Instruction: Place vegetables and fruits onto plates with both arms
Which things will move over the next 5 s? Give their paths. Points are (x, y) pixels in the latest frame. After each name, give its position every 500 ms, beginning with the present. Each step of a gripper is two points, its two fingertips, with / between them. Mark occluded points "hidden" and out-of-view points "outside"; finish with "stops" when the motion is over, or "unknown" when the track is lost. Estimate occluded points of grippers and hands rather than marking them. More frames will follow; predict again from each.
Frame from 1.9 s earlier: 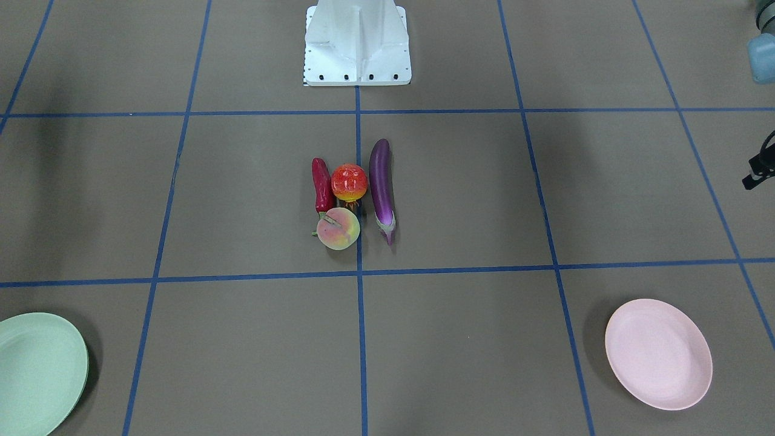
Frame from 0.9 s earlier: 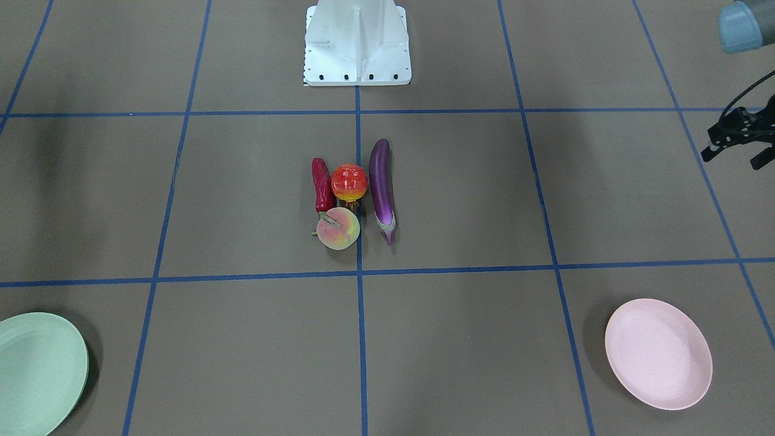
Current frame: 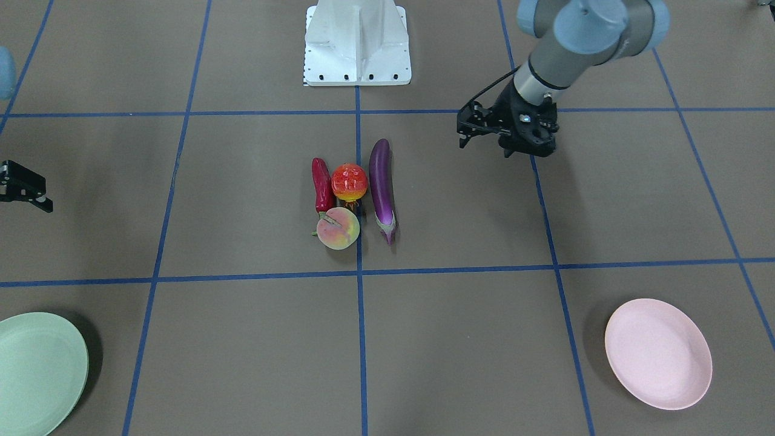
purple eggplant: (383, 190) (383, 190) (383, 190) (414, 205) (471, 233) (527, 260) (604, 301) (670, 347) (667, 355) (664, 356) (661, 356)
robot's left gripper: (507, 157)/(466, 147) (418, 165)/(380, 154) (403, 170)/(366, 160) (398, 174)/(373, 167) (397, 178)/(381, 174) (474, 218)/(456, 215) (614, 275)/(595, 276) (668, 325)/(647, 327) (692, 333)/(645, 338) (674, 332)/(627, 338) (550, 258)/(508, 267)
robot's right gripper: (49, 207)/outside (120, 220)/(70, 237) (143, 220)/(94, 236) (161, 220)/(113, 235) (220, 219)/(172, 229) (270, 219)/(224, 220) (312, 212)/(269, 207) (330, 213)/(289, 206) (350, 224)/(309, 216) (354, 232)/(314, 225) (355, 232)/(321, 225)

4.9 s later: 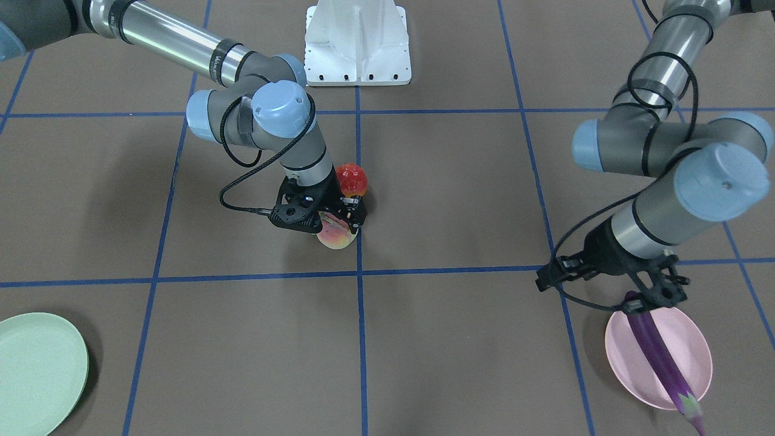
pink-green peach: (338, 228) (329, 235) (148, 317) hidden hidden hidden (1, 384) hidden hidden hidden hidden
red chili pepper: hidden (322, 189) (322, 189) (322, 189) (322, 189) (319, 189) (312, 189) (391, 223) (502, 270) (575, 302) (647, 333)
robot's left gripper: (586, 282)/(544, 291) (457, 207)/(416, 215) (374, 183)/(331, 186) (345, 208)/(301, 205) (339, 215)/(297, 211) (331, 200)/(295, 196) (322, 203)/(307, 201) (359, 231)/(341, 231) (508, 287)/(489, 285) (631, 334)/(614, 337) (673, 351)/(655, 355)
robot's right gripper: (354, 232)/(320, 226) (319, 254)/(283, 246) (152, 328)/(112, 319) (38, 385)/outside (5, 396)/outside (45, 377)/outside (116, 347)/(66, 341) (212, 291)/(168, 285) (313, 223)/(274, 218) (341, 193)/(302, 189) (348, 181)/(310, 179)

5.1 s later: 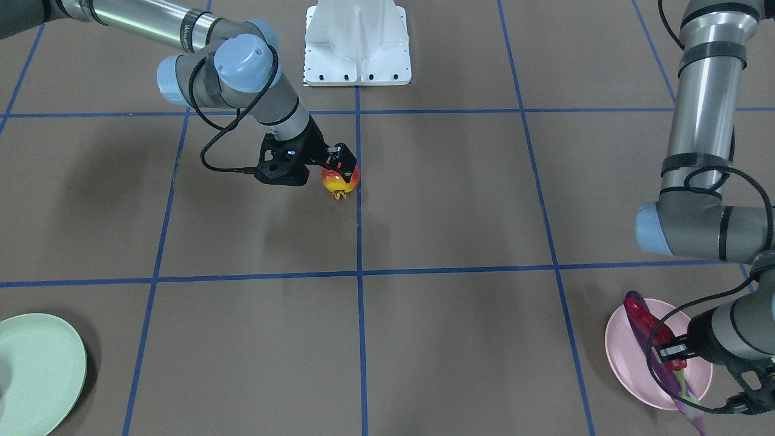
red chili pepper: (655, 337) (645, 341) (635, 346) (627, 350) stops
red pomegranate: (340, 177) (339, 177) (339, 177) (323, 189) (251, 248) (180, 307) (107, 352) (35, 391) (15, 398) (19, 395) (23, 393)
robot's left gripper: (675, 352)/(656, 357) (695, 359)/(647, 371) (693, 362)/(645, 374) (690, 363)/(641, 375) (682, 364)/(633, 375) (676, 353)/(626, 364) (671, 347)/(622, 358) (660, 343)/(612, 354) (663, 322)/(615, 328) (684, 248)/(637, 247) (730, 159)/(682, 154)
robot's right gripper: (349, 180)/(311, 178) (357, 174)/(319, 171) (357, 172)/(319, 168) (356, 173)/(324, 170) (335, 203)/(301, 199) (223, 292)/(183, 286) (90, 354)/(45, 346) (63, 367)/(10, 360) (68, 328)/(15, 325) (18, 260)/outside outside

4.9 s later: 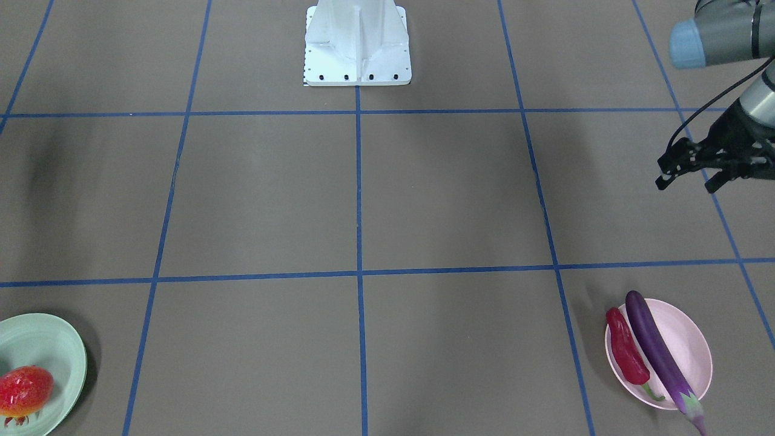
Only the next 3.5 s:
robot's left gripper: (716, 178)/(668, 174) (757, 126)/(709, 121) (765, 113)/(721, 111) outside/(743, 110) outside/(754, 114) outside/(766, 127) stops

